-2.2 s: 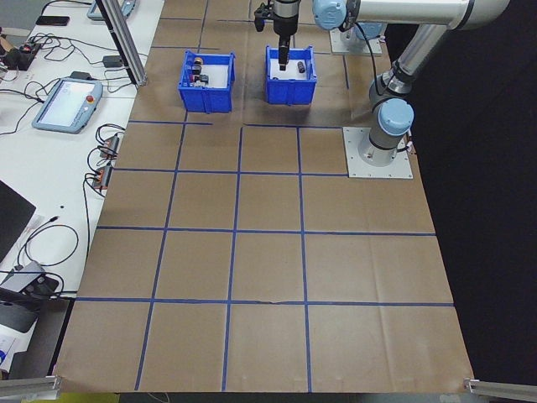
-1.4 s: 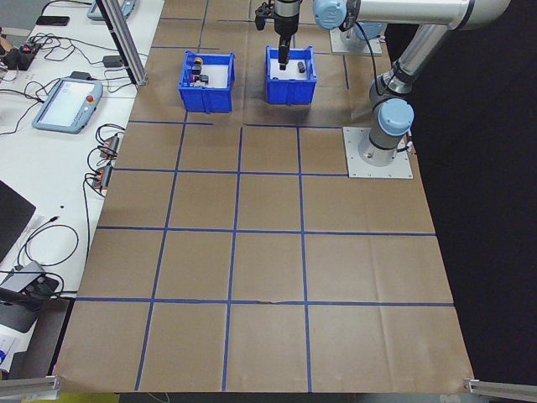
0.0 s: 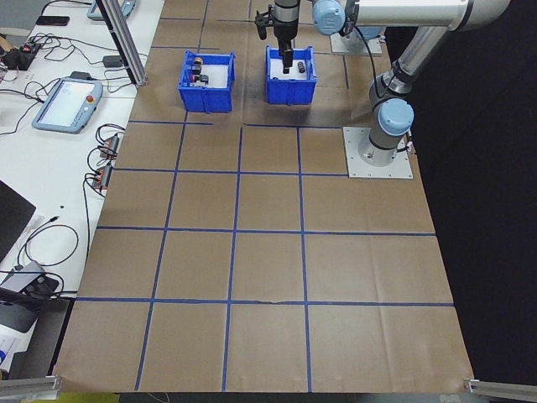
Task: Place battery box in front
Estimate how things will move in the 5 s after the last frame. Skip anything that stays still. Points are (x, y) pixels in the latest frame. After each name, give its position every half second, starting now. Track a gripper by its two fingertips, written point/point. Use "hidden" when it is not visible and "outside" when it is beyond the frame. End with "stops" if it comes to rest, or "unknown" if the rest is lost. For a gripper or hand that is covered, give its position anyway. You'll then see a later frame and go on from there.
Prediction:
left gripper: outside outside outside outside outside outside (215, 12)/(232, 22) (216, 32)/(237, 37) (218, 50)/(241, 53) (222, 68)/(244, 69) (225, 73)/(242, 73)
right gripper: (286, 73)/(287, 63) (292, 75)/(286, 63) (299, 76)/(286, 64) (308, 77)/(287, 65) (313, 72)/(291, 62) (318, 66)/(295, 60) (320, 63)/(297, 59) (319, 62)/(296, 59) (319, 63)/(297, 61) (320, 65)/(299, 63) (320, 68)/(301, 67)

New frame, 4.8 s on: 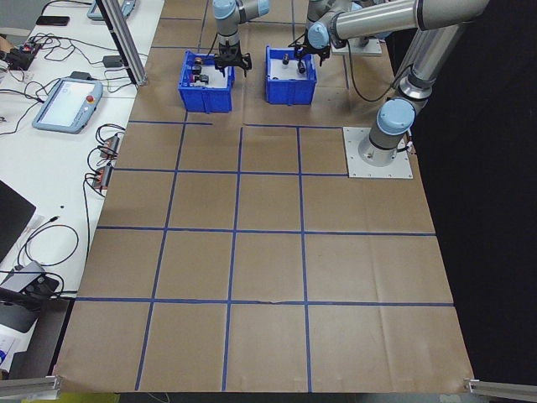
blue bin with black batteries: (290, 76) (290, 76) (292, 75) (294, 73) (294, 73) (278, 81) (255, 82) (223, 73) (215, 68) (210, 66) (209, 68)
blue bin with colored push buttons: (206, 82) (207, 82) (207, 72) (206, 57) (207, 41) (218, 20) (225, 6) (226, 3) (231, 2) (240, 4) (256, 9)
left gripper: (224, 76)/(246, 76) (226, 70)/(237, 70) (224, 56)/(231, 56) (221, 35)/(227, 35) (217, 17)/(222, 17) outside outside outside outside outside outside
right gripper: (321, 66)/(300, 65) (319, 70)/(302, 69) (317, 70)/(305, 69) (316, 68)/(308, 67) (314, 66)/(309, 66) (301, 74)/(297, 74) (281, 75)/(277, 75) (250, 67)/(246, 67) (241, 63)/(237, 63) (236, 58)/(229, 58) (238, 54)/(224, 52)

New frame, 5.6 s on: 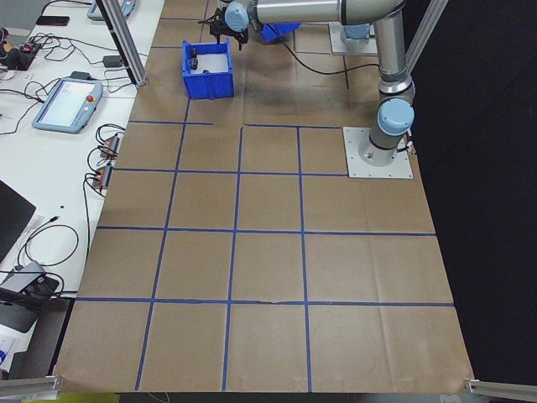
blue bin with colored push buttons: (276, 16) (277, 27) (278, 39) (279, 48) (279, 55) (278, 61) (278, 64) (280, 66) stops
left gripper: outside outside outside (295, 26)/(299, 26) (296, 33)/(300, 33) (296, 40)/(301, 40) (297, 46)/(302, 46) (297, 50)/(305, 50) (296, 53)/(309, 54) outside outside
right gripper: (240, 50)/(218, 44) (253, 49)/(240, 41) (266, 48)/(262, 38) (274, 49)/(275, 39) (277, 54)/(278, 44) (281, 59)/(282, 49) (286, 65)/(287, 55) (288, 67)/(289, 57) stops

